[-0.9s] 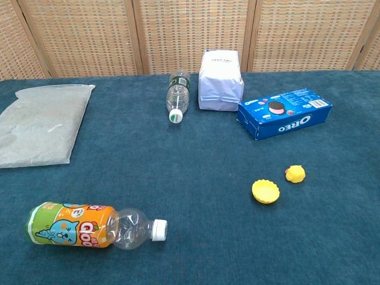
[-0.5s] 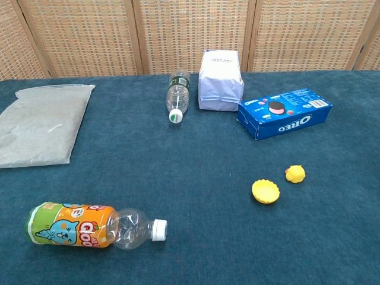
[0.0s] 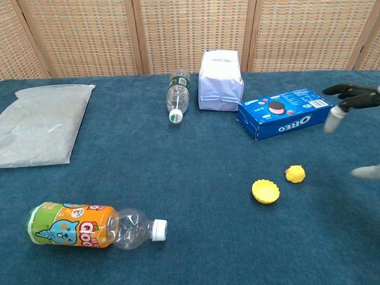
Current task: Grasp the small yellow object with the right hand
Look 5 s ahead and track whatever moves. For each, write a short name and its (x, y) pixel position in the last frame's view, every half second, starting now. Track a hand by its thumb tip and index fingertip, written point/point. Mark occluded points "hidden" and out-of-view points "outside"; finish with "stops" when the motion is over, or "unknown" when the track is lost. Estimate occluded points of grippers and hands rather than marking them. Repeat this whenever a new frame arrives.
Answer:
small yellow rubber duck: (295, 174) (295, 174) (295, 174) (292, 172) (292, 170) (291, 169) (286, 164) (273, 175) (270, 180) (268, 187) (267, 191)
five-fingered robot hand: (353, 173)/(328, 131) (293, 176)/(281, 149) (299, 171)/(288, 152) (296, 172)/(287, 159) (296, 177)/(284, 159) (293, 179)/(283, 161) (287, 174)/(279, 157) (275, 186)/(263, 167) (275, 191)/(260, 172) (291, 183)/(261, 142) outside

